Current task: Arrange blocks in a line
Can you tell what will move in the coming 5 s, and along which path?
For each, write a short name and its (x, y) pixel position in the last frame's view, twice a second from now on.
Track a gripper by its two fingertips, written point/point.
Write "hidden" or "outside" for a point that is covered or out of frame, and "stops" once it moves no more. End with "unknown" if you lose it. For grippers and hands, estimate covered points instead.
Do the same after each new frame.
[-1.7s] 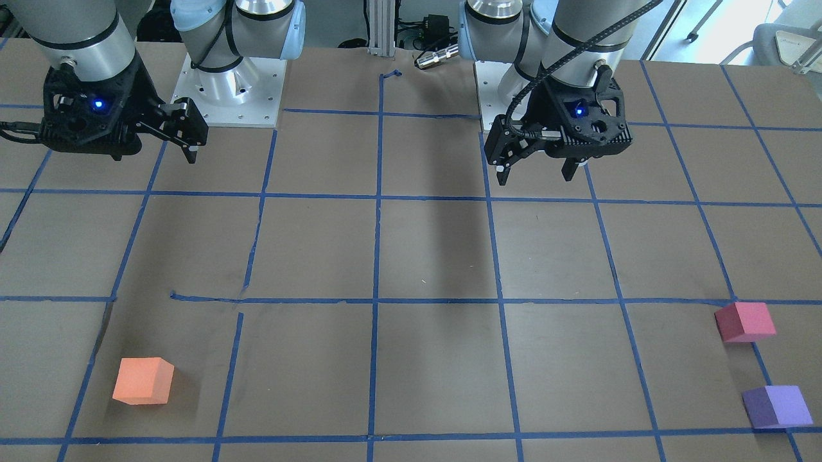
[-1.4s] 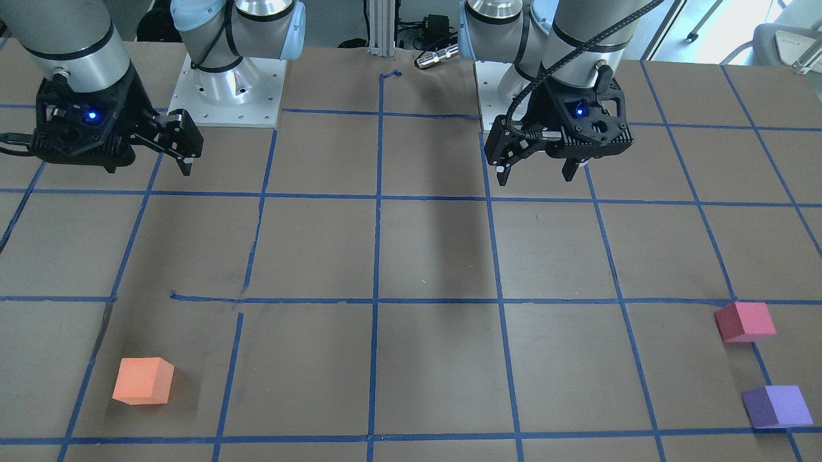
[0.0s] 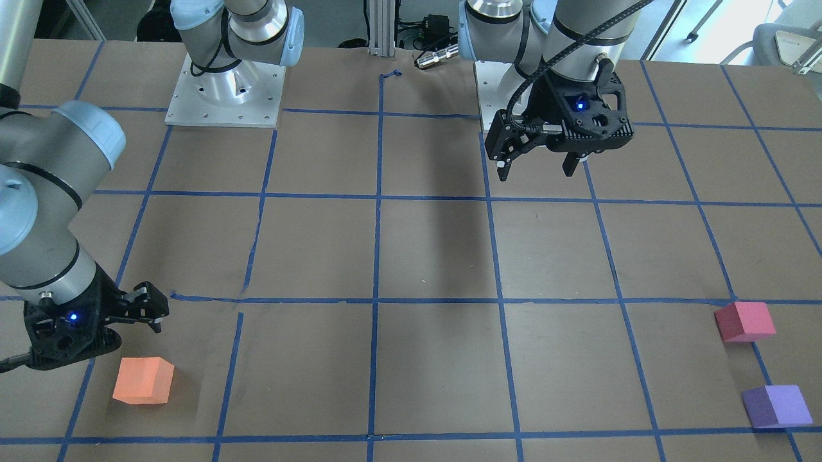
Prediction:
orange block: (144, 381) (144, 381) (160, 381) (178, 381) (194, 381) hidden hidden hidden (406, 368) stops
robot's left gripper: (563, 174)/(504, 178) (563, 174)/(504, 178) (563, 174)/(504, 179) (564, 174)/(505, 178) (565, 174)/(506, 179) (567, 174)/(508, 179) (566, 175)/(507, 180) (566, 175)/(507, 180) (560, 185)/(502, 189) (549, 247)/(491, 248) (512, 307)/(457, 299)
robot's right gripper: (155, 328)/(90, 347) (158, 381)/(98, 391) (158, 393)/(102, 399) (150, 401)/(114, 404) (220, 397)/(183, 398) (350, 384)/(319, 383) (419, 378)/(390, 378) (425, 367)/(384, 368) (400, 342)/(342, 340) (350, 307)/(288, 302) (294, 187)/(230, 182)

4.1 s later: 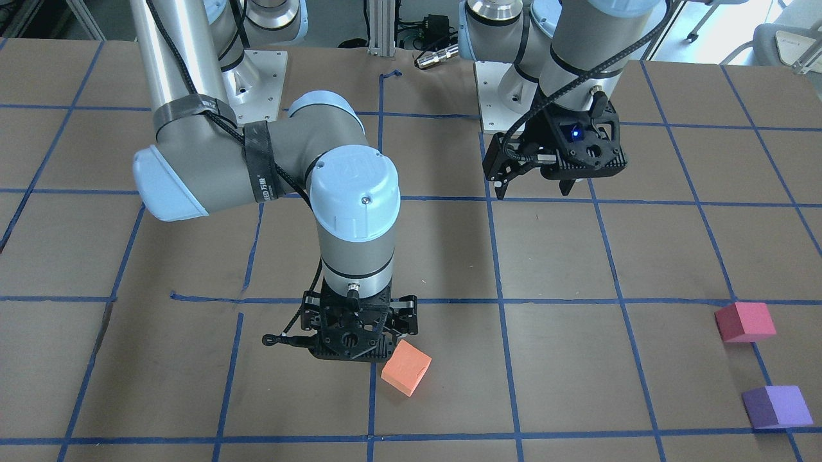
orange block: (406, 368) (406, 368) (406, 368) (406, 368) (406, 368) (406, 368) (406, 368) (406, 368) (432, 368) (521, 368) (611, 368)
robot's left gripper: (559, 194)/(500, 198) (542, 267)/(484, 267) (498, 314)/(445, 302) (456, 339)/(410, 315) (436, 357)/(393, 329) (431, 369)/(390, 340) (427, 377)/(388, 348) (420, 377)/(390, 354) (423, 374)/(400, 356) (503, 382)/(472, 372) (619, 371)/(587, 369)
robot's right gripper: (389, 338)/(329, 334) (334, 287)/(271, 281) (287, 164)/(223, 160) (238, 163)/(173, 161) (200, 162)/(133, 158) (203, 155)/(137, 146) (215, 146)/(148, 138) (216, 146)/(150, 137) (215, 140)/(148, 132) stops

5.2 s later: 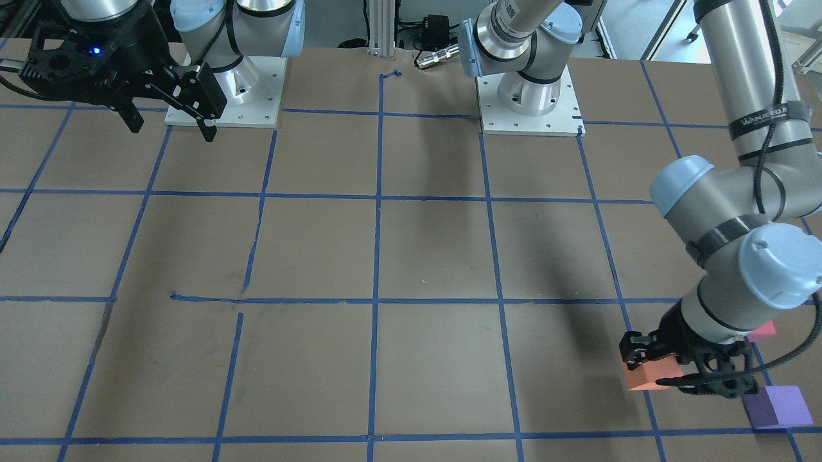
orange block: (652, 368) (725, 354) (793, 342) (794, 356) (789, 358) (782, 359) (775, 362) (769, 367) (766, 369) stops
robot's left gripper: (661, 363)/(631, 363) (749, 339)/(719, 340) (802, 337)/(772, 339) (807, 353)/(778, 353) (798, 355)/(770, 354) (790, 356)/(762, 355) (783, 359)/(756, 358) (777, 366)/(751, 365) (773, 367)/(747, 366) stops
robot's right gripper: (210, 136)/(142, 128) (212, 135)/(144, 127) (213, 137)/(147, 128) (214, 139)/(148, 130) (207, 140)/(141, 129) (210, 144)/(144, 134) (211, 152)/(147, 141) (210, 153)/(146, 142) (210, 153)/(146, 143) (209, 153)/(145, 142) (202, 154)/(137, 141)

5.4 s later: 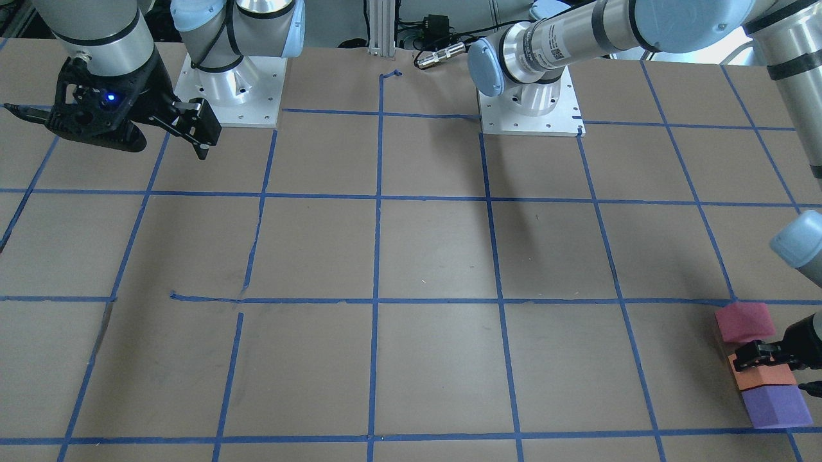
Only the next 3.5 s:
robot's left gripper: (772, 368)/(739, 367) (790, 363)/(743, 361) outside/(779, 310) outside/(795, 212) outside/(760, 160) (708, 170)/(642, 170) (606, 170)/(542, 174) (602, 164)/(539, 170)
robot's right gripper: (202, 154)/(137, 141) (202, 152)/(137, 140) (205, 153)/(141, 141) (205, 148)/(139, 136) (211, 132)/(143, 125) (213, 136)/(144, 133) stops

